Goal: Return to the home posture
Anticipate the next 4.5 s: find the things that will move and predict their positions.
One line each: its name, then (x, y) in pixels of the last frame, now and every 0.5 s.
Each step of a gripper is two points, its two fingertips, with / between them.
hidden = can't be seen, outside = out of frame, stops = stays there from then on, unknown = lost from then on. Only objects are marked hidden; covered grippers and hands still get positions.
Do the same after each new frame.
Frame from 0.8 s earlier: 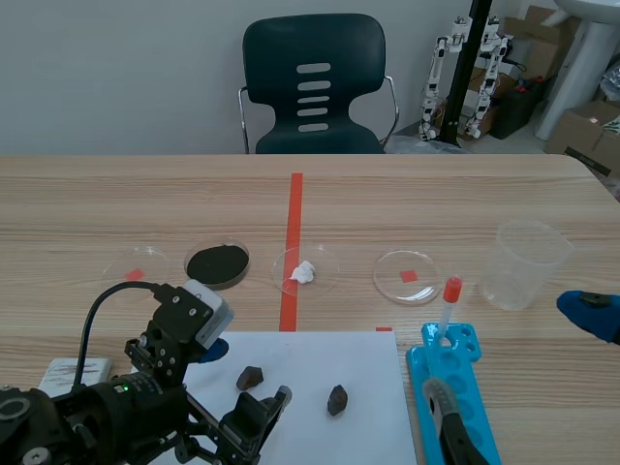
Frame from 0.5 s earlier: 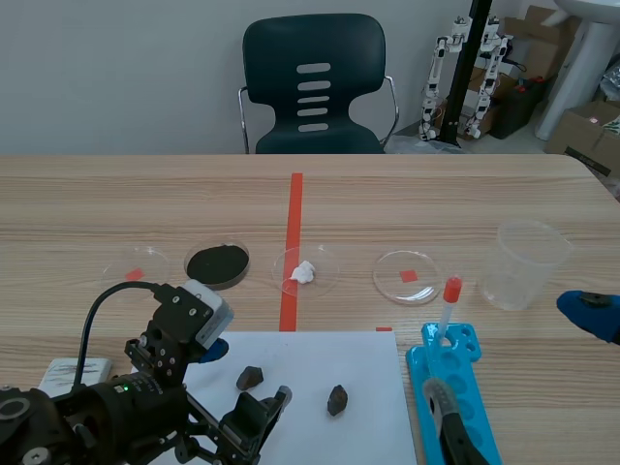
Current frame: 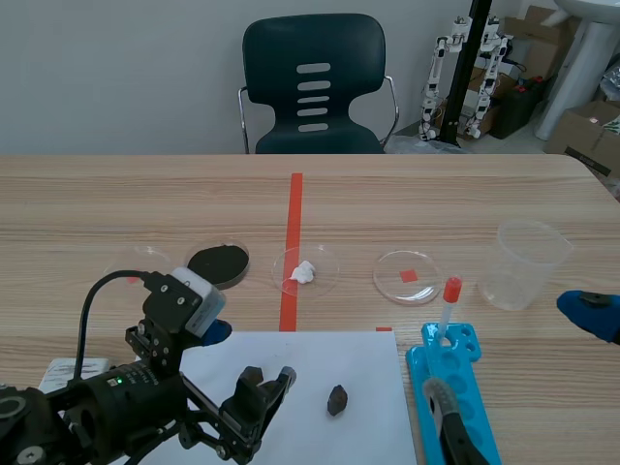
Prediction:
robot's left gripper: (230, 335)/(282, 370) (146, 307)/(201, 348) (103, 266)/(172, 329) (121, 227)/(201, 317) stops

